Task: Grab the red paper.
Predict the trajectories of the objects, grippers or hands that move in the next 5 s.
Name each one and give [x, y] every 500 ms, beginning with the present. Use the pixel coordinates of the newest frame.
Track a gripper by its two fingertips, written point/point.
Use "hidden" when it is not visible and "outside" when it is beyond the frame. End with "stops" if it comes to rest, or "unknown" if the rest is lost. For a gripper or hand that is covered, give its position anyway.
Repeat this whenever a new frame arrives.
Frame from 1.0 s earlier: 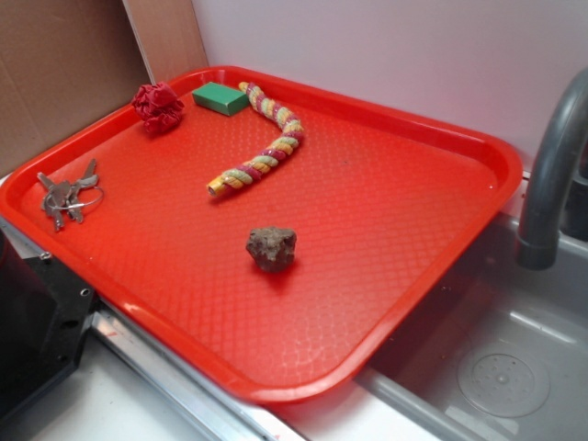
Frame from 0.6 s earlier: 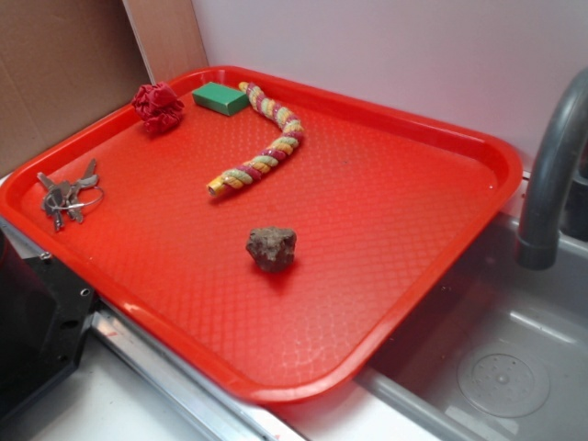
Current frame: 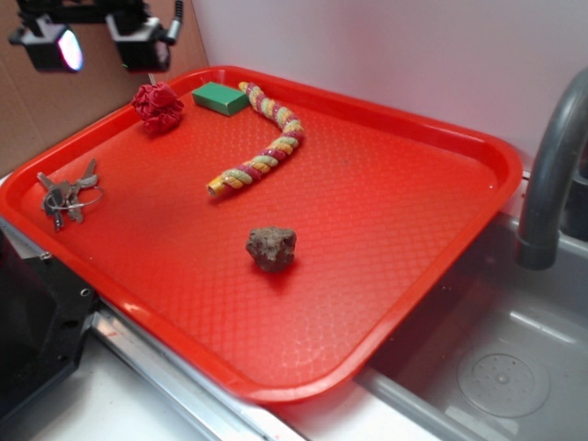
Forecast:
crumpled red paper: [158, 107] [158, 107] [158, 107] [158, 107] [158, 107] [162, 101] [168, 96] [173, 93] [178, 88] hidden [183, 85]
green block: [220, 98] [220, 98] [220, 98] [220, 98] [220, 98] [223, 97] [232, 93] stops
black robot gripper: [73, 68]/[127, 68] [92, 75]/[146, 72] [88, 70]/[141, 68] [113, 93]/[163, 89] [129, 118]/[175, 113] [140, 115]/[185, 111] [148, 113]/[190, 108] [159, 111]/[188, 108] [168, 113]/[180, 111] [152, 108]/[162, 107] [135, 89]/[150, 88]

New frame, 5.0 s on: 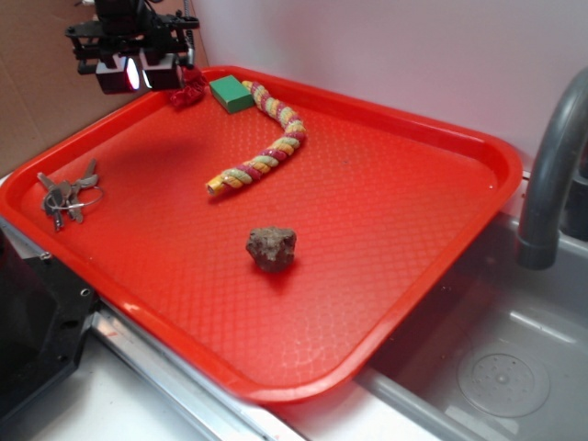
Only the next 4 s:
crumpled red paper: [183, 85] [183, 85] [183, 84] [184, 82] [187, 79] [189, 77] [178, 81] [167, 86] [160, 88]
green block: [231, 94] [231, 94] [231, 94] [231, 94] [231, 94] [229, 96] [222, 107] [215, 118] [211, 124]
black robot gripper: [135, 89]/[150, 88] [134, 86]/[177, 83] [151, 82]/[194, 79] [160, 80]/[203, 77] [167, 85]/[210, 81] [176, 83]/[206, 81] [165, 86]/[192, 85] [154, 90]/[179, 89] [147, 93]/[171, 91]

